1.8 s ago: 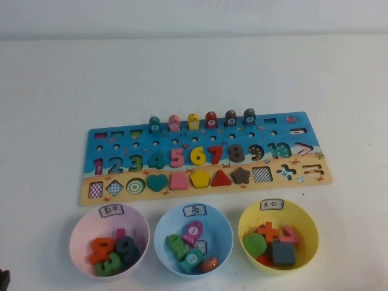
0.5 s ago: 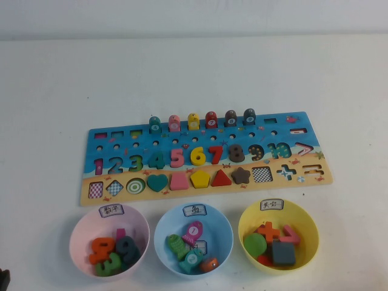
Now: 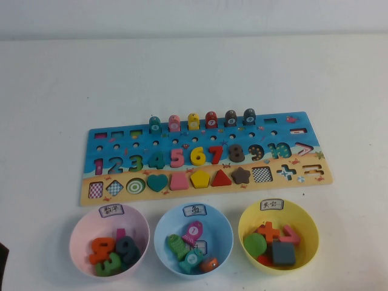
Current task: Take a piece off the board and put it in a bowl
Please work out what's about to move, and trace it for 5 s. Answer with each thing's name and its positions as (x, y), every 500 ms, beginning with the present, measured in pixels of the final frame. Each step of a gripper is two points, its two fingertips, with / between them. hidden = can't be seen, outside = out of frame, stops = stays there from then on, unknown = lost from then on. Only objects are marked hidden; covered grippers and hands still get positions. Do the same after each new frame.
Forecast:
robot's left gripper: outside outside (63, 196)/(63, 196) (115, 155)/(115, 155) (150, 121)/(150, 121) (148, 118)/(162, 120) (142, 116)/(160, 116) (144, 125)/(161, 126) (146, 126)/(164, 126) (148, 125)/(164, 125) (150, 125)/(161, 125)

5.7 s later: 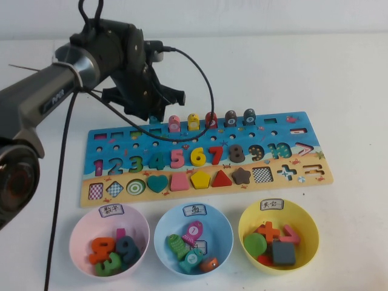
teal fish peg number 4: (154, 115) (145, 105) hidden hidden hidden hidden hidden (207, 242) stops
robot's left gripper: (149, 115)/(159, 116) (139, 103)/(150, 106) (143, 149)/(155, 156) (165, 214)/(173, 224) (196, 229)/(203, 239) (199, 232)/(206, 242) (199, 231)/(208, 245) (204, 214)/(208, 218) (183, 200)/(183, 200) (121, 226)/(121, 226) (110, 227)/(110, 227)

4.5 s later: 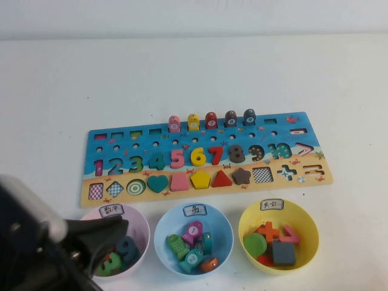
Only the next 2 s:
robot's left gripper: (121, 226)/(121, 226) (110, 227)/(110, 227) (85, 220)/(85, 220) outside outside

